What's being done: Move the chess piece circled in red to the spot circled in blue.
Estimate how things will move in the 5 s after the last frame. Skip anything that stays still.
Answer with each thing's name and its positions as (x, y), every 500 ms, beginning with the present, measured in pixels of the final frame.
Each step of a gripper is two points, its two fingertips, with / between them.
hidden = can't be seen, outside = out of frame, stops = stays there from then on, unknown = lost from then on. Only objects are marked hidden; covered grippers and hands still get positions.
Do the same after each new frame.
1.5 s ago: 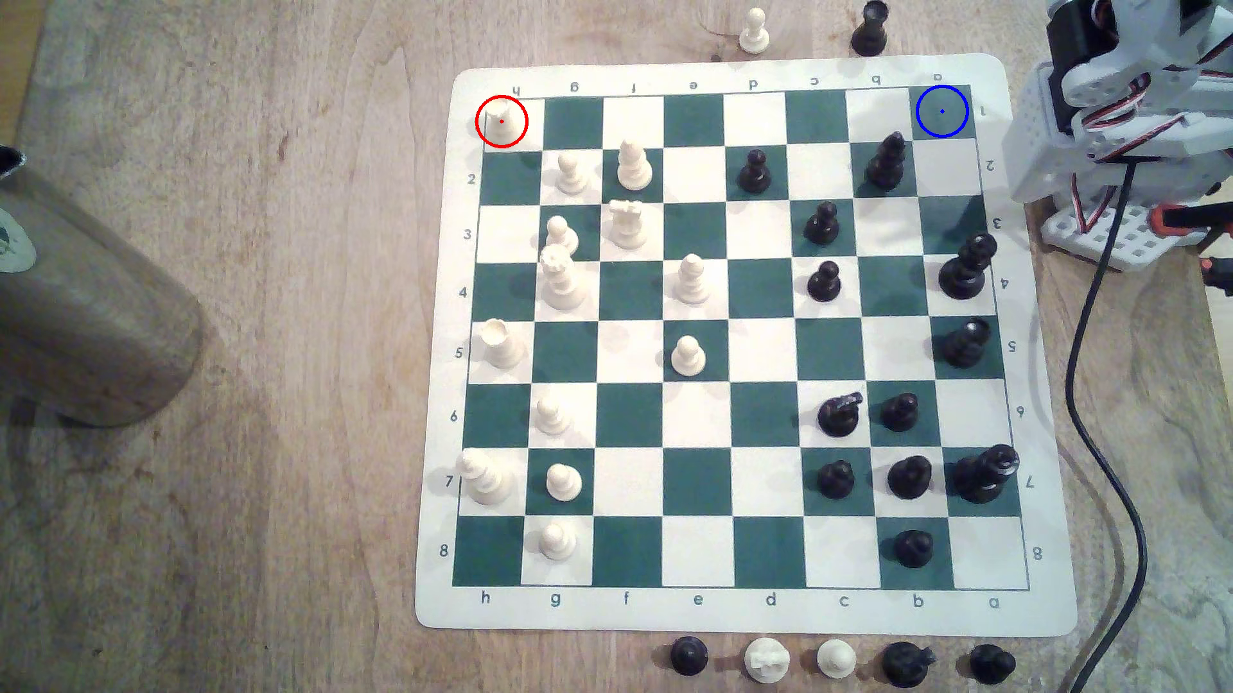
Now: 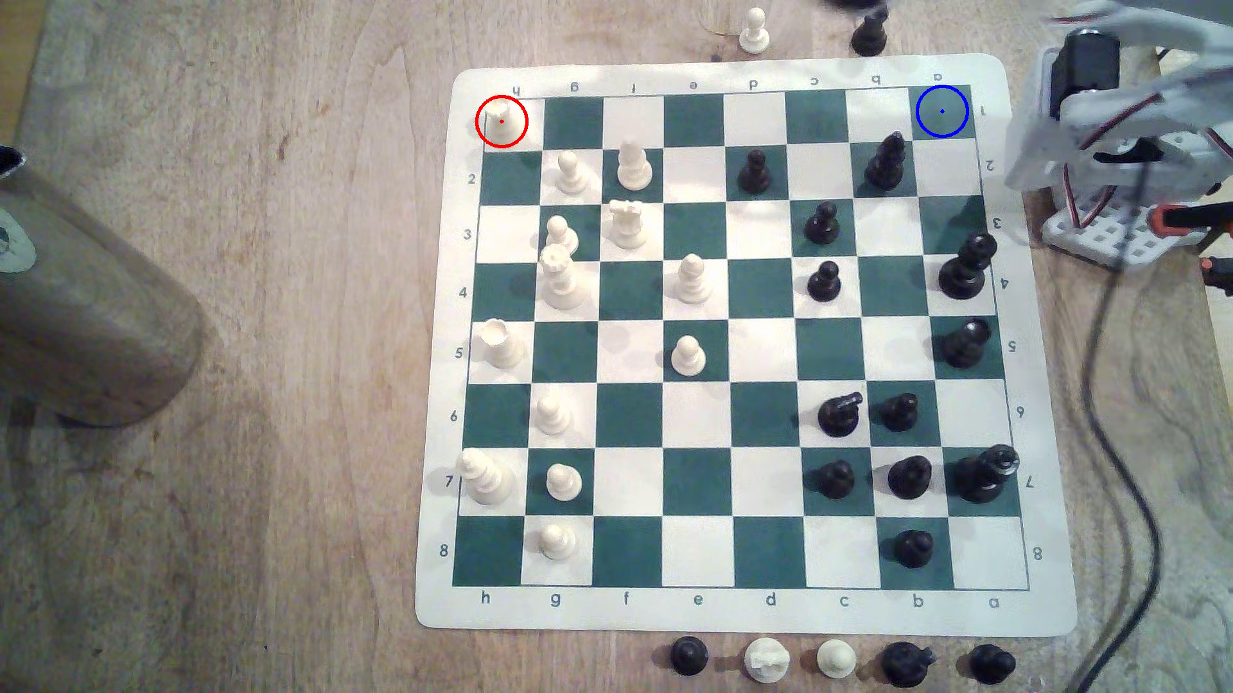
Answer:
white chess pawn: (501, 123) (501, 123) (501, 123) (501, 123) (501, 123) (501, 123) (501, 123) (501, 123) (499, 123) (583, 60) (705, 42)
gripper: outside (580, 52)/(581, 50) (519, 85)/(526, 70) (483, 101)/(495, 79) (497, 101)/(511, 78) (490, 106)/(502, 83) (495, 112)/(508, 90) (495, 121)/(506, 101) (487, 115)/(491, 107) (525, 37)/(530, 28) (664, 39)/(667, 30)

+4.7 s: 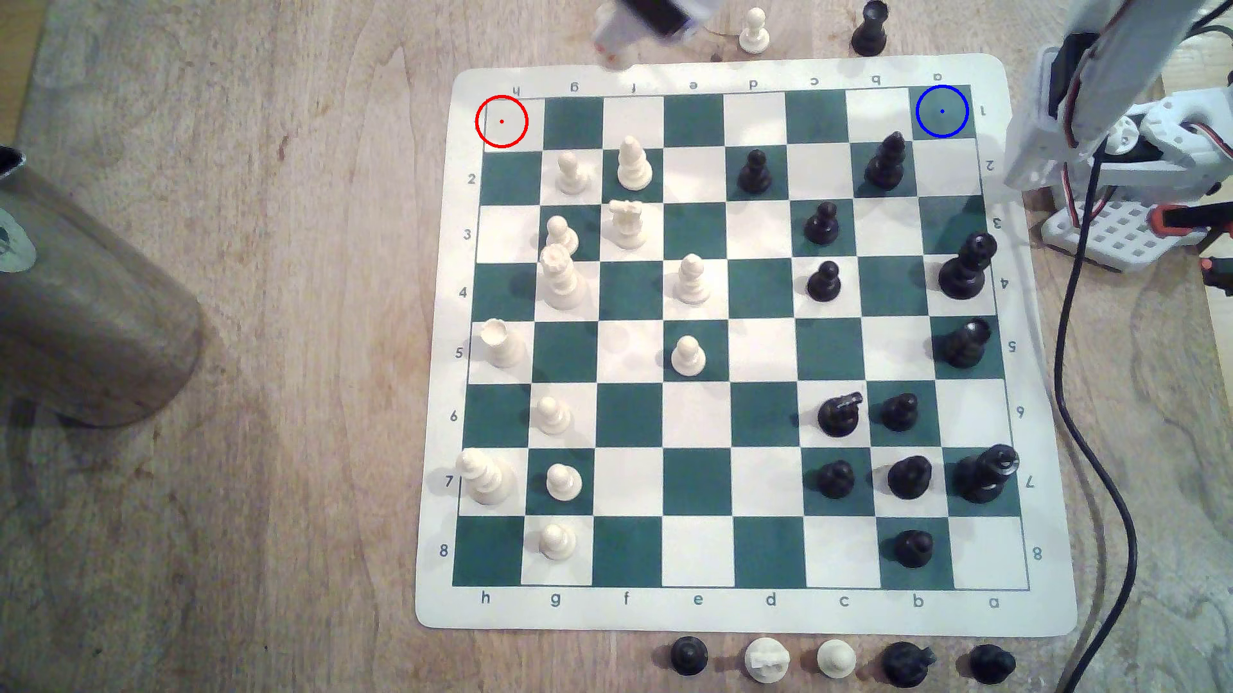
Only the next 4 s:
white chess pawn: (616, 35) (765, 46) (853, 33) (923, 42) (934, 75) (923, 82) (926, 86) (932, 95) (936, 102)
gripper: (592, 52)/(597, 43) (739, 49)/(743, 40) (817, 30)/(821, 20) (900, 44)/(905, 35) (925, 87)/(930, 78) (920, 94)/(924, 85) (929, 102)/(933, 93) (940, 106)/(944, 97) (941, 112)/(945, 103)

